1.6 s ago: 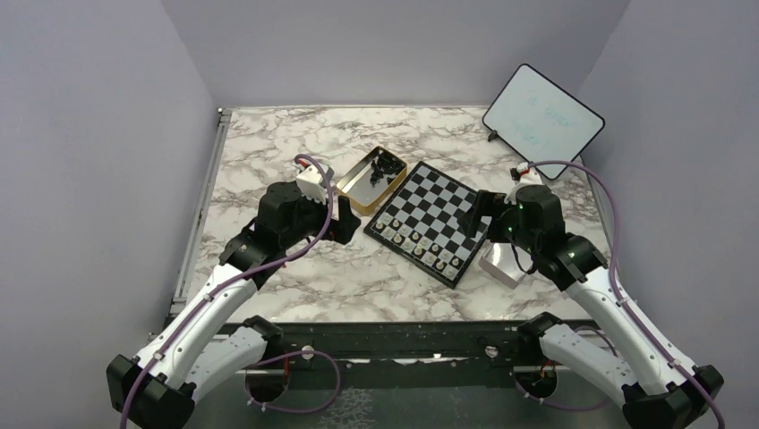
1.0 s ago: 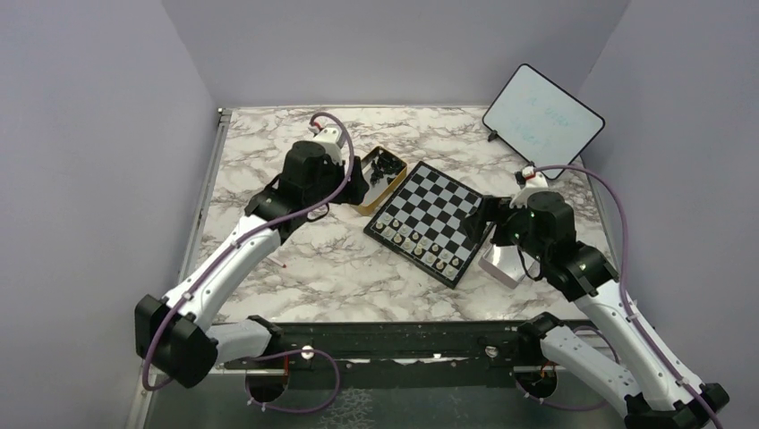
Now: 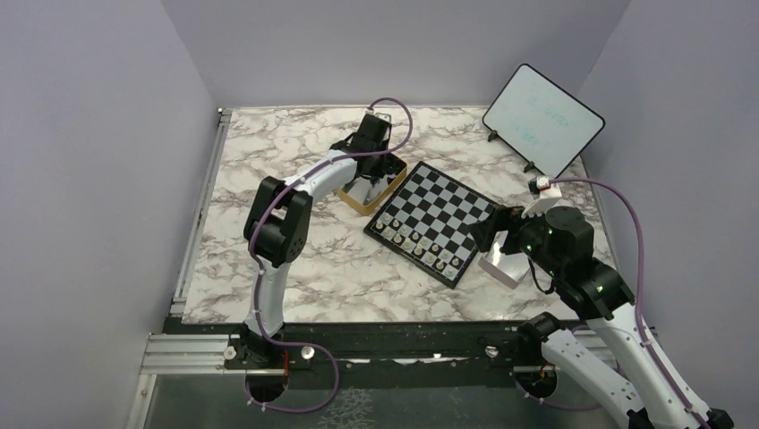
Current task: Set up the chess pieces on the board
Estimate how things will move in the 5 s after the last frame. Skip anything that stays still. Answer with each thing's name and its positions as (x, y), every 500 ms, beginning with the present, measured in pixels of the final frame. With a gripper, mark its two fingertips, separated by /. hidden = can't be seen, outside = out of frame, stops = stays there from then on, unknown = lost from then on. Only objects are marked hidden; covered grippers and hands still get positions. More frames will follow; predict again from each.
robot's left gripper: (371, 169)/(379, 170) (370, 173)/(376, 174) (373, 172)/(374, 173) (375, 152)/(376, 152) (425, 148)/(426, 149) (447, 162)/(448, 163) (444, 170)/(446, 171) (436, 163)/(438, 164) (440, 170)/(441, 170) (440, 175)/(444, 176) (437, 176)/(448, 179)
robot's right gripper: (470, 225)/(502, 221) (471, 225)/(503, 221) (471, 225)/(503, 221) (475, 225)/(507, 222) (481, 230)/(511, 225) (486, 239)/(514, 232) (491, 246)/(518, 241) stops

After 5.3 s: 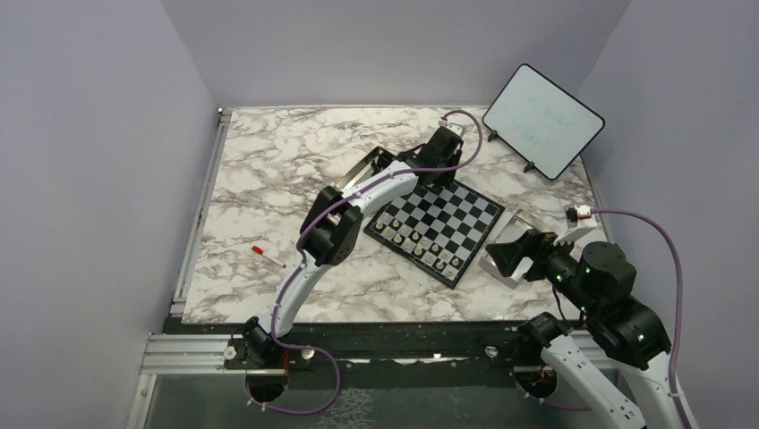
robot's left gripper: (436, 175)/(448, 178) (417, 156)/(427, 158) (378, 153)/(387, 154) (375, 164)/(381, 165) (376, 167)/(382, 168) (376, 170)/(381, 170) (377, 169)/(378, 169) (382, 155)/(383, 156) (408, 151)/(409, 151) (428, 169)/(428, 169) (428, 168)/(429, 169)

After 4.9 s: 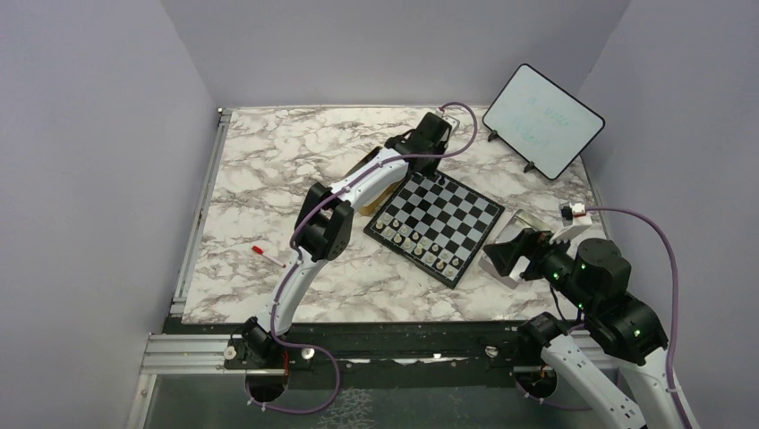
robot's left gripper: (428, 169)/(429, 169) (428, 170)/(429, 170) (429, 169)/(431, 170) (430, 169)/(432, 170) (431, 171)/(433, 172) (428, 172)/(435, 175) (427, 163)/(439, 169) (402, 150)/(410, 153) (374, 156)/(382, 158) (372, 164)/(380, 166) (372, 169)/(380, 171)

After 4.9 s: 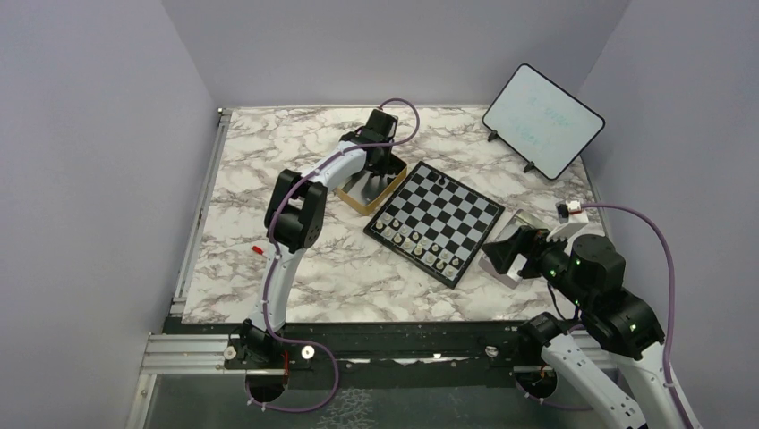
black chess pawn: (381, 172) hidden hidden hidden hidden (419, 187) (423, 176) stops
robot's left gripper: (372, 168)/(379, 170) (374, 171)/(378, 172) (374, 173)/(377, 174) (376, 169)/(379, 169) (400, 186)/(403, 185) (417, 182)/(418, 180) (418, 172)/(418, 169) stops
robot's right gripper: (485, 244)/(514, 243) (485, 244)/(514, 243) (485, 244)/(514, 243) (476, 227)/(505, 228) (450, 180)/(477, 175) (429, 174)/(444, 170) (415, 176)/(427, 170) (414, 174)/(419, 171) (419, 171)/(419, 171) (416, 174)/(423, 172) (414, 177)/(420, 175)

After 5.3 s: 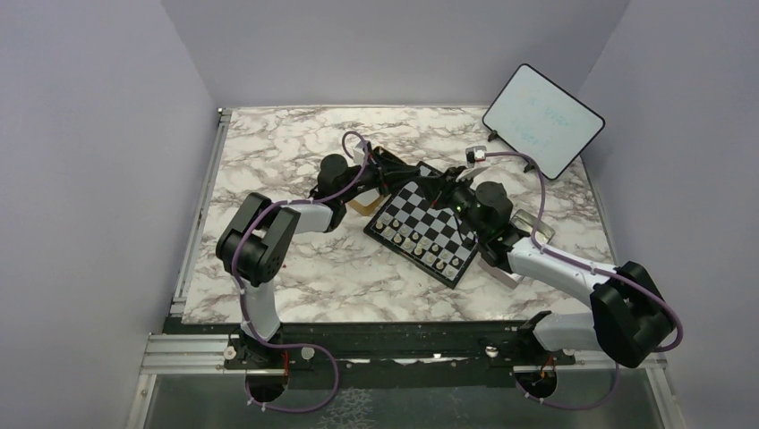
robot's left gripper: (419, 170)/(419, 168) (419, 178)/(417, 168) (395, 176)/(395, 165) (361, 158)/(374, 148) (340, 187)/(368, 191) (336, 190)/(366, 204) stops
robot's right gripper: (417, 178)/(418, 178) (424, 175)/(425, 175) (444, 193)/(446, 192) (455, 217)/(456, 217) (460, 238)/(461, 237) (459, 237)/(463, 236) (459, 231)/(467, 229) (458, 226)/(466, 224) (455, 228)/(462, 227) (456, 231)/(461, 229) (461, 231)/(462, 231)

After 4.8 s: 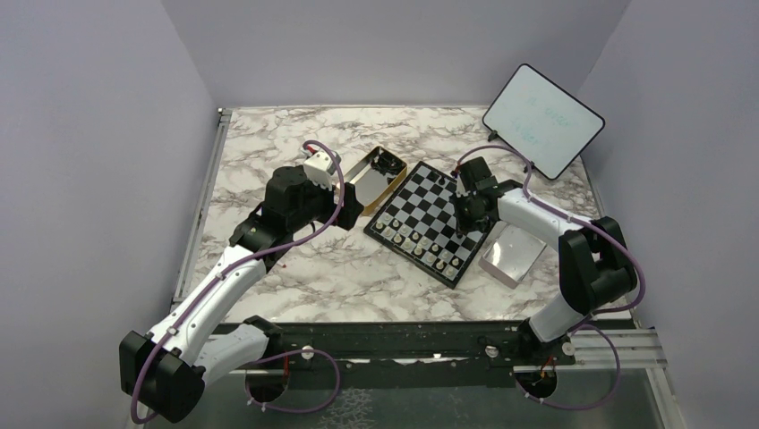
robot's left gripper: (332, 193)/(363, 206) (332, 193)/(363, 206) (332, 193)/(363, 206) (332, 193)/(363, 206) (331, 193)/(363, 206) (331, 194)/(363, 202) (363, 155)/(376, 158) (374, 151)/(381, 153) (384, 154)/(390, 156) (385, 158)/(390, 159) (384, 161)/(389, 163)
robot's right gripper: (459, 232)/(461, 232) (478, 221)/(479, 221) (488, 218)/(490, 218) (487, 215)/(489, 215) (477, 194)/(498, 194) (451, 193)/(484, 190) (461, 211)/(494, 208) (461, 213)/(490, 208) (457, 218)/(485, 212) stops

